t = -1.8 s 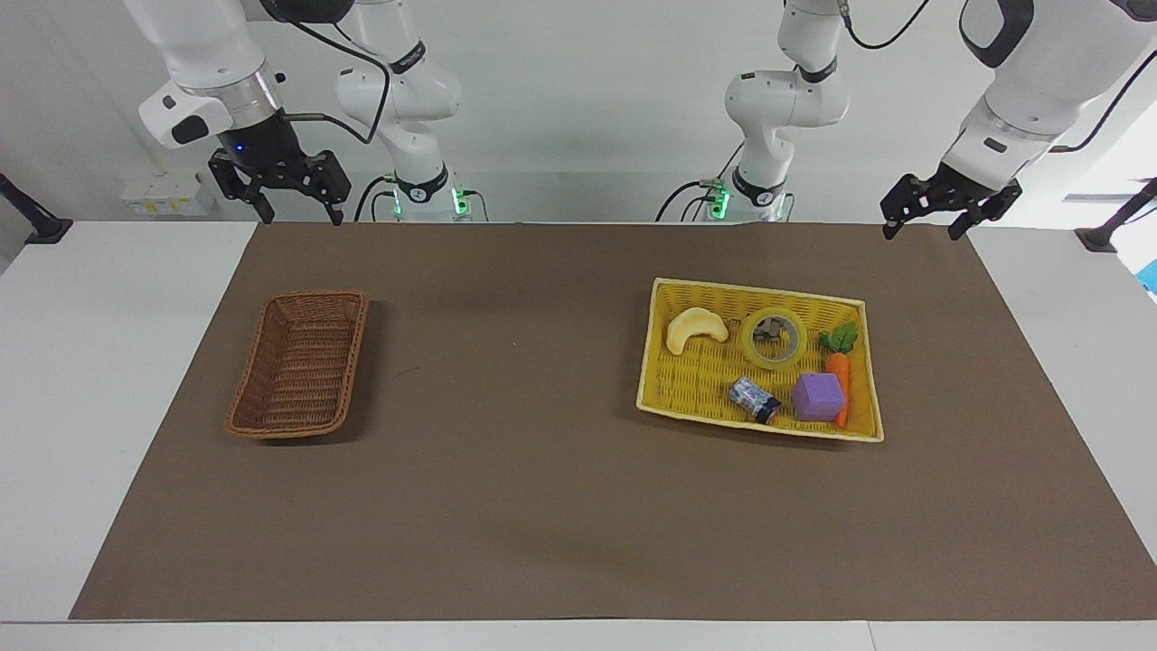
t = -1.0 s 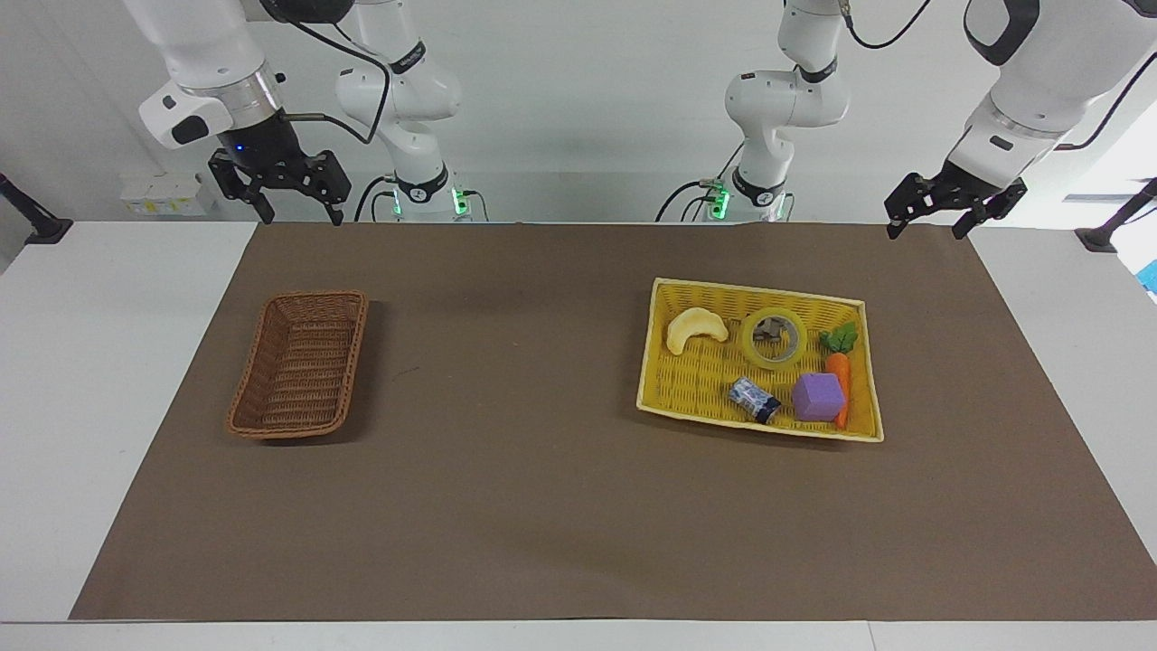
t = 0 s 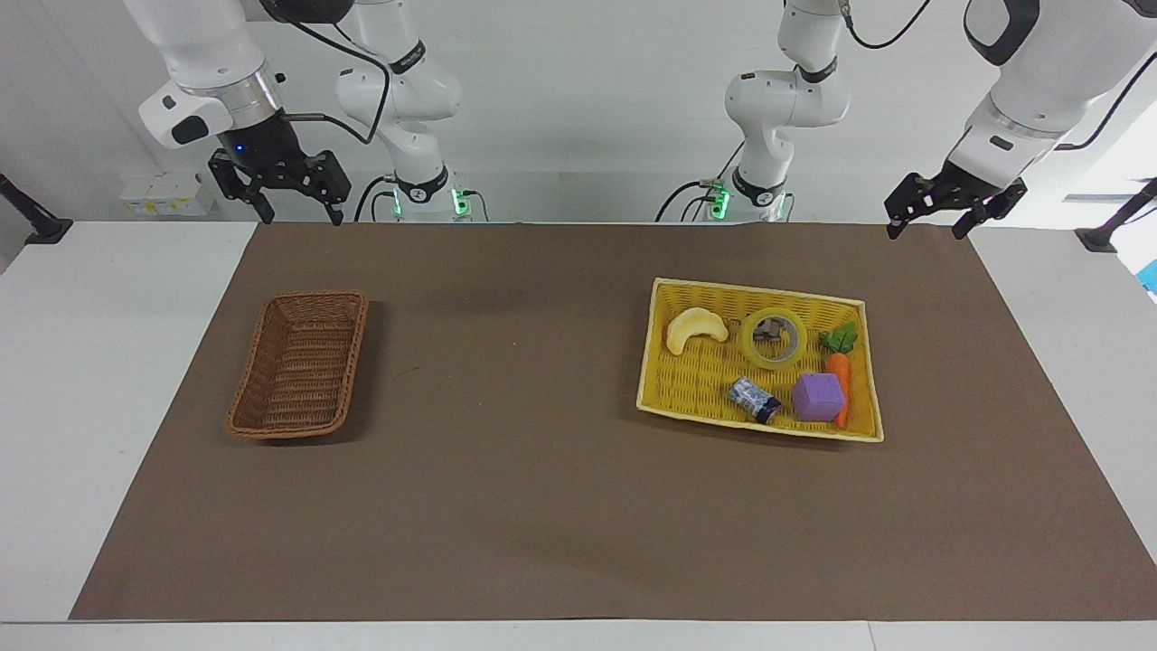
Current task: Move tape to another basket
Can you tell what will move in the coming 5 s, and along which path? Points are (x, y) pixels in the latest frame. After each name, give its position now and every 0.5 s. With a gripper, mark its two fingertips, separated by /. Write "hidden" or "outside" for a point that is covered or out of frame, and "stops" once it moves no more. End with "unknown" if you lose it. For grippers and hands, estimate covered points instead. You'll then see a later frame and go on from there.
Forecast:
yellow tape roll: (772, 338) (772, 338) (772, 338) (772, 338) (772, 338) (772, 338) (772, 327) (786, 329) (736, 309) (677, 286) (582, 259)
robot's left gripper: (895, 234)/(956, 233) (890, 253)/(950, 252) (874, 282)/(931, 279) (861, 302)/(913, 292) (823, 336)/(868, 322) (780, 338)/(822, 328) (783, 327)/(798, 324) (804, 331)/(816, 329) (795, 319)/(806, 316) (683, 287)/(694, 285) (593, 264)/(605, 265)
robot's right gripper: (272, 219)/(336, 220) (272, 219)/(336, 220) (272, 219)/(336, 220) (272, 219)/(336, 220) (272, 219)/(336, 220) (272, 219)/(336, 220) (272, 219)/(336, 220) (272, 219)/(336, 220) (272, 219)/(336, 220) (271, 219)/(335, 221) (329, 234)/(387, 226)

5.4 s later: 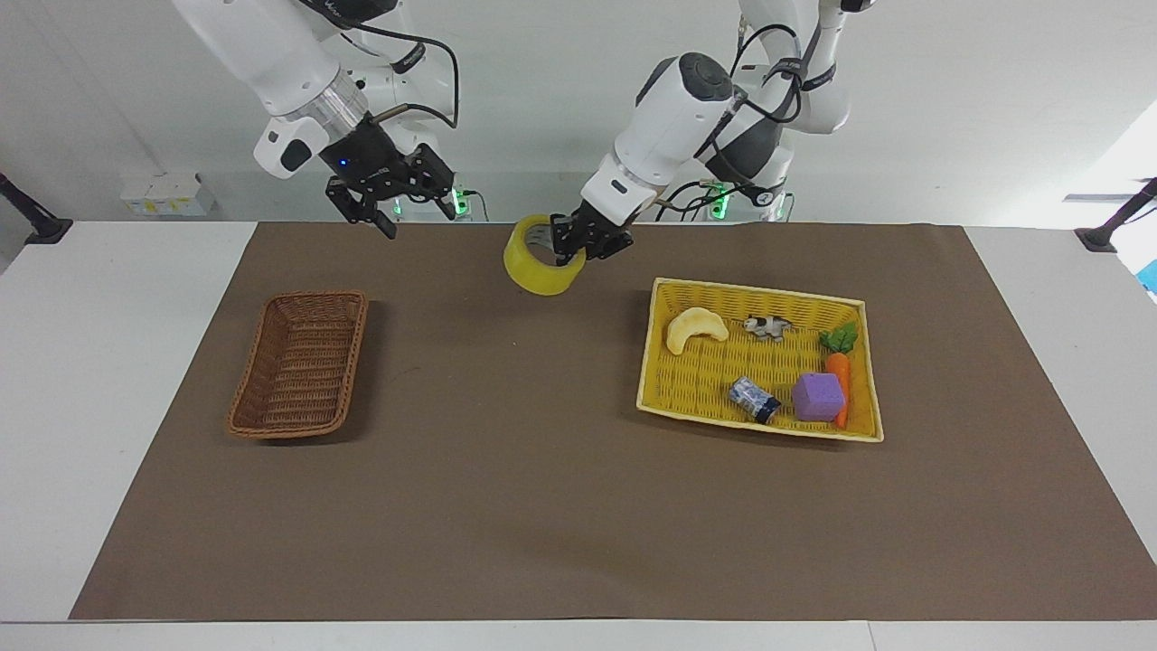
yellow tape roll: (542, 255) (503, 255) (481, 239) (470, 231) (457, 246) (388, 266) (318, 324) (309, 338) (307, 348) (302, 353) (293, 363)
robot's left gripper: (558, 269)/(569, 270) (518, 270)/(529, 273) (495, 252)/(507, 256) (485, 242)/(498, 247) (499, 210)/(551, 230) (612, 257)/(665, 267) (742, 299)/(800, 304) (799, 308)/(857, 313) (812, 310)/(870, 313) (832, 310)/(890, 312) (869, 277)/(929, 280)
robot's right gripper: (397, 233)/(452, 215) (430, 241)/(481, 220) (430, 254)/(480, 232) (450, 249)/(474, 238) (453, 253)/(455, 252) (369, 269)/(369, 269) (309, 331)/(309, 331) (296, 348)/(296, 348) (297, 354)/(307, 352) (275, 354)/(315, 346) (246, 362)/(292, 355)

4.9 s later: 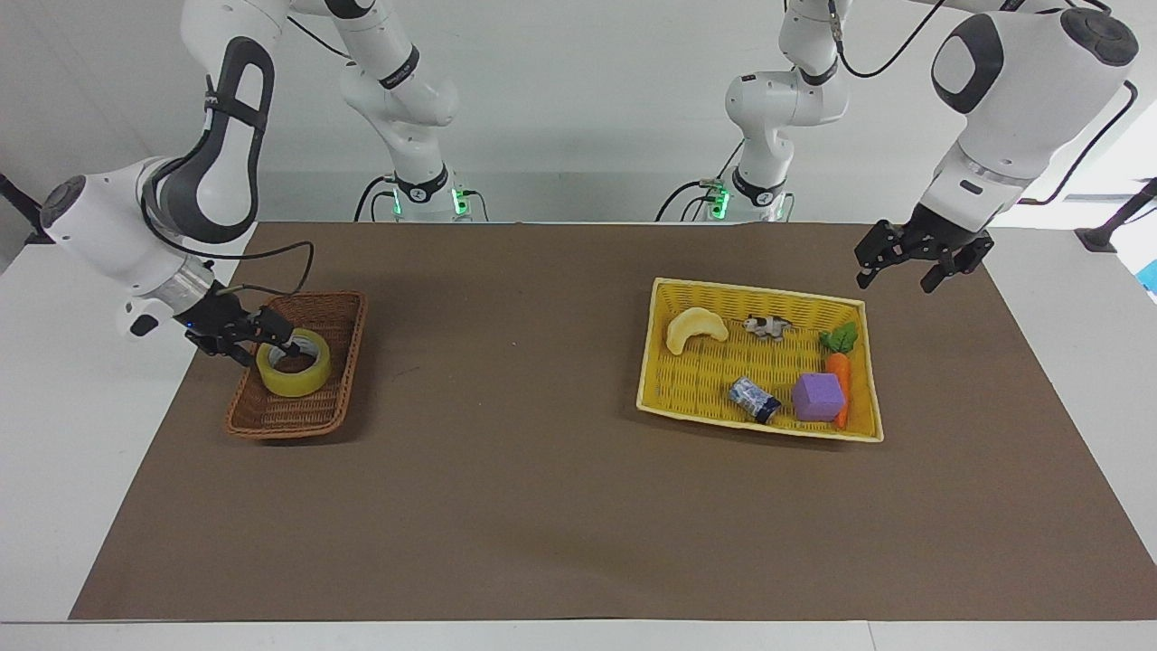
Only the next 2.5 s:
robot's left gripper: (865, 283)/(925, 286) (881, 259)/(944, 263) (893, 250)/(958, 251) (892, 231)/(958, 232) stops
robot's right gripper: (250, 362)/(294, 354) (246, 359)/(301, 358) (299, 284)/(355, 292) (290, 236)/(349, 246) (244, 197)/(305, 206) (244, 190)/(308, 198)

